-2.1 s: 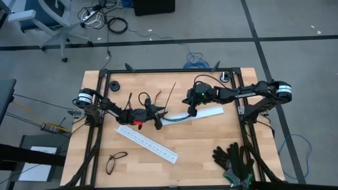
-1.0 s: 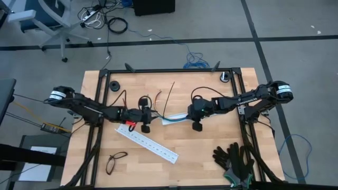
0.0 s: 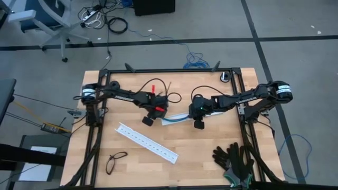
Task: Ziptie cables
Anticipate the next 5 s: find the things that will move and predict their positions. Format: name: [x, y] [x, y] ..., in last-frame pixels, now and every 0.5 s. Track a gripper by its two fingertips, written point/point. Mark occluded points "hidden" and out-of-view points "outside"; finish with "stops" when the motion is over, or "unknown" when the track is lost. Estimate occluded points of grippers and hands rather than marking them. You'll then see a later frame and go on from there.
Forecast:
zip-tied multicolored cable bundle: [168, 113] [168, 113] [168, 113] [168, 113] [168, 113] [168, 113] [168, 113] [168, 113] [170, 110] [165, 116] [155, 131]
robot's left gripper: [158, 112]/[156, 116] [159, 110]/[157, 113] [158, 111]/[157, 113] [159, 114]/[157, 120] [162, 111]/[159, 119] [158, 113]/[156, 119] [158, 116]/[158, 116] [159, 116]/[159, 116] [159, 108]/[159, 108] [153, 109]/[153, 110] [147, 121]/[147, 121]
robot's right gripper: [189, 117]/[189, 114] [189, 117]/[189, 114] [189, 117]/[189, 114] [189, 116]/[189, 113] [189, 116]/[189, 113] [190, 117]/[190, 114] [191, 115]/[190, 112] [190, 115]/[190, 112] [189, 113]/[189, 112] [183, 121]/[183, 121] [175, 137]/[175, 137]

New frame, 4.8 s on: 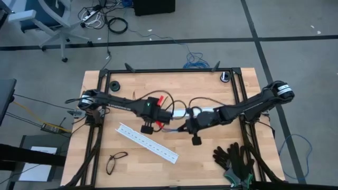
zip-tied multicolored cable bundle: [160, 125] [148, 140] [148, 143] [148, 145] [149, 146] [150, 147] stops
robot's left gripper: [151, 116]/[151, 116] [140, 131]/[140, 131] [141, 140]/[141, 140] [142, 140]/[141, 142] [143, 139]/[142, 145] [142, 139]/[141, 146] [142, 139]/[141, 146] [144, 137]/[143, 144] [146, 138]/[146, 145] [145, 133]/[144, 140] [138, 124]/[139, 131]
robot's right gripper: [178, 130]/[178, 129] [169, 147]/[169, 146] [167, 152]/[167, 151] [170, 155]/[170, 153] [171, 161]/[171, 159] [172, 163]/[172, 161] [171, 164]/[172, 158] [171, 166]/[171, 160] [170, 164]/[170, 158] [170, 162]/[170, 157] [170, 152]/[170, 147]

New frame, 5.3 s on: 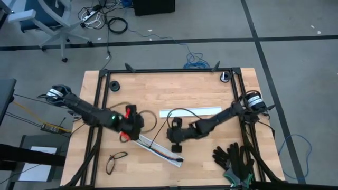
robot's left gripper: [141, 117]/[142, 124] [140, 105]/[142, 111] [128, 108]/[132, 113] [121, 116]/[125, 120] [117, 124]/[121, 128] [116, 127]/[119, 130] [116, 130]/[119, 133] [117, 128]/[120, 132] [117, 131]/[120, 135] [120, 133]/[123, 137] [134, 132]/[136, 136]
robot's right gripper: [166, 138]/[167, 134] [166, 126]/[166, 126] [162, 123]/[162, 123] [158, 110]/[158, 110] [148, 125]/[148, 125] [139, 130]/[139, 130] [126, 132]/[126, 132] [124, 129]/[124, 129] [130, 126]/[130, 126] [129, 119]/[129, 119] [144, 103]/[144, 103]

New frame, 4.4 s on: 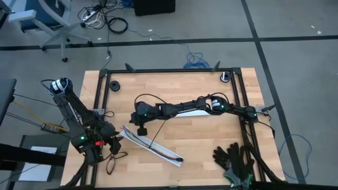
zip-tied multicolored cable bundle: [152, 147] [152, 147] [152, 147] [152, 147] [151, 147] [151, 148] [152, 140] [152, 126] [152, 123] stops
white slotted cable duct: [151, 147] [151, 147] [151, 147] [151, 147] [151, 147] [151, 148] [152, 141] [152, 126] [152, 123] stops
robot's left gripper: [119, 133]/[122, 137] [129, 133]/[132, 137] [143, 126]/[146, 130] [159, 121]/[160, 125] [156, 136]/[155, 140] [151, 142]/[151, 146] [153, 135]/[155, 138] [152, 118]/[154, 122] [160, 113]/[160, 117] [163, 105]/[163, 110] [165, 109]/[165, 113]
robot's right gripper: [129, 122]/[129, 122] [141, 105]/[141, 105] [157, 98]/[157, 98] [182, 105]/[182, 105] [186, 111]/[186, 111] [185, 114]/[185, 114] [185, 117]/[185, 117] [185, 107]/[185, 107] [186, 102]/[186, 100] [193, 116]/[193, 113] [196, 115]/[196, 113]

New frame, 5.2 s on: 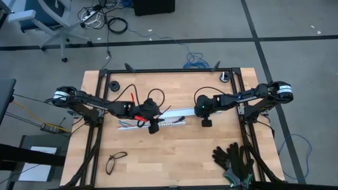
robot's left gripper: [163, 114]/[164, 118] [161, 122]/[162, 127] [160, 121]/[161, 126] [160, 121]/[161, 125] [160, 120]/[161, 124] [160, 119]/[161, 124] [158, 115]/[159, 120] [157, 114]/[158, 119] [157, 114]/[158, 119] [156, 112]/[157, 117] [162, 113]/[162, 118]
robot's right gripper: [197, 114]/[197, 114] [197, 111]/[197, 111] [197, 112]/[197, 112] [196, 119]/[197, 117] [194, 118]/[194, 117] [193, 109]/[193, 109] [191, 117]/[191, 117] [192, 121]/[192, 121] [195, 114]/[196, 113] [191, 112]/[193, 108] [185, 103]/[188, 99]

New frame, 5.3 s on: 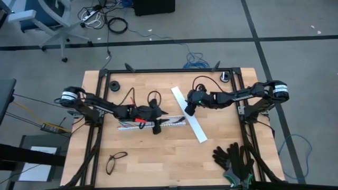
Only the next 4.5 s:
zip-tied multicolored cable bundle: [152, 123] [152, 123] [152, 123] [152, 123] [152, 123] [150, 122] [147, 120] [145, 117] [141, 115] [134, 113]
white slotted cable duct: [152, 123] [152, 123] [152, 123] [152, 123] [152, 123] [150, 122] [147, 120] [145, 117] [141, 116] [134, 113]
robot's left gripper: [168, 114]/[169, 119] [180, 117]/[181, 124] [180, 115]/[180, 123] [182, 111]/[184, 119] [181, 114]/[183, 123] [178, 117]/[179, 126] [172, 117]/[172, 124] [167, 116]/[167, 122] [165, 114]/[165, 120] [158, 108]/[159, 114]
robot's right gripper: [185, 100]/[188, 96] [188, 101]/[190, 97] [189, 102]/[192, 98] [189, 103]/[192, 98] [189, 104]/[191, 100] [188, 104]/[190, 100] [183, 99]/[186, 95] [174, 94]/[178, 88] stops

